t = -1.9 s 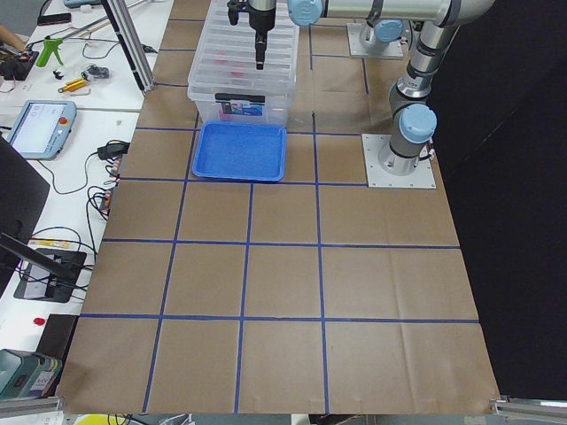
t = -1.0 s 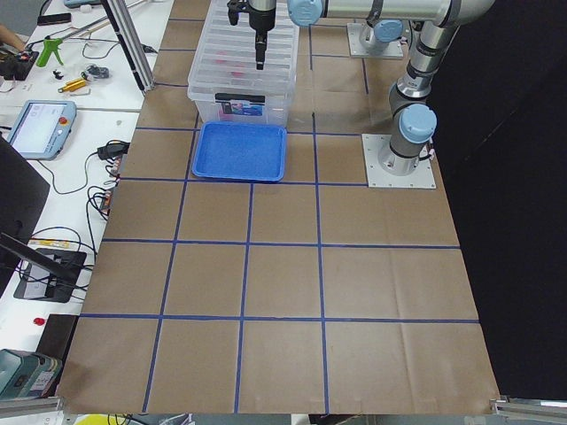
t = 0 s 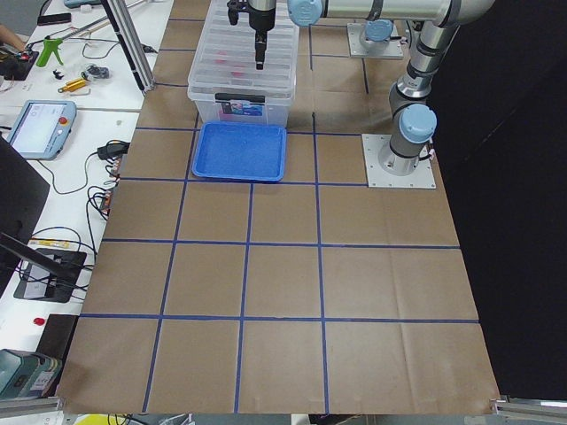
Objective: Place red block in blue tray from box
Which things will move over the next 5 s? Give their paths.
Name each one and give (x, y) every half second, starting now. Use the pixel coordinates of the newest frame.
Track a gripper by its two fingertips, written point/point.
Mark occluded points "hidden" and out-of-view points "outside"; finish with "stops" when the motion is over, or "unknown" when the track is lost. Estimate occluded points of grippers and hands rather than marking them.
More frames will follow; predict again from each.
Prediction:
clear ribbed box lid: (245, 41) (246, 40) (246, 39) (247, 38) (247, 33) (248, 28) (249, 24) (251, 17) stops
robot's left gripper: (260, 69)/(261, 52) (260, 69)/(261, 52) (260, 69)/(261, 52) (260, 69)/(261, 52) (260, 69)/(262, 52) (255, 68)/(265, 52) (248, 70)/(268, 58) (244, 72)/(267, 66) (239, 73)/(262, 70) (239, 89)/(261, 87) (241, 103)/(261, 102)

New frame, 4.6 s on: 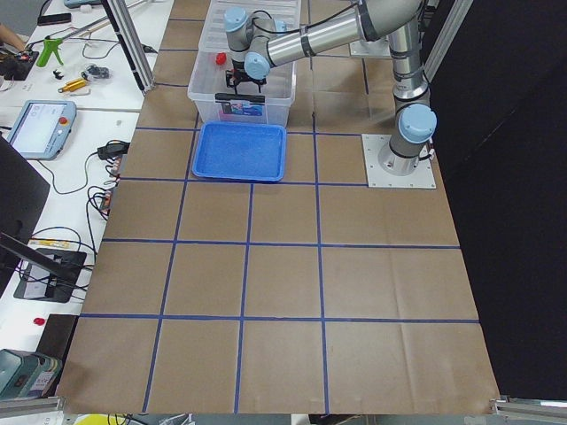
red block: hidden hidden hidden (247, 83) (246, 88) (244, 100) (241, 131) (244, 141) (246, 150) stops
robot's left gripper: (239, 92)/(260, 91) (241, 106)/(261, 104) (246, 109)/(256, 108) (245, 93)/(253, 93) (247, 80)/(256, 79) (241, 109)/(250, 109) (240, 137)/(249, 138) (244, 148)/(252, 148) (242, 149)/(254, 150) (235, 138)/(257, 138) (242, 100)/(267, 95)

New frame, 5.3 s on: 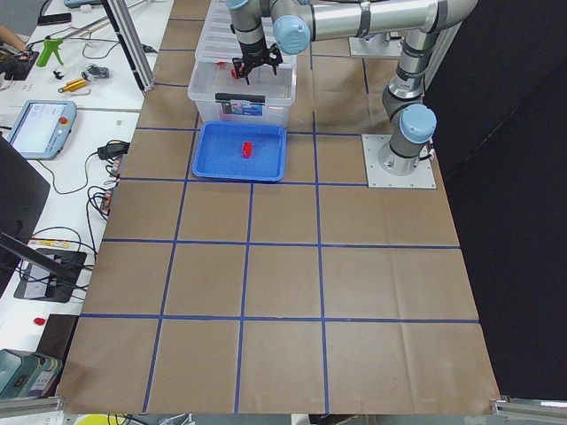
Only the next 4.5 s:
clear ribbed box lid: (250, 19) (249, 25) (248, 31) (247, 35) (246, 38) (245, 40) stops
robot's left gripper: (251, 82)/(275, 73) (257, 72)/(272, 55) (260, 69)/(267, 52) (267, 67)/(270, 50) stops

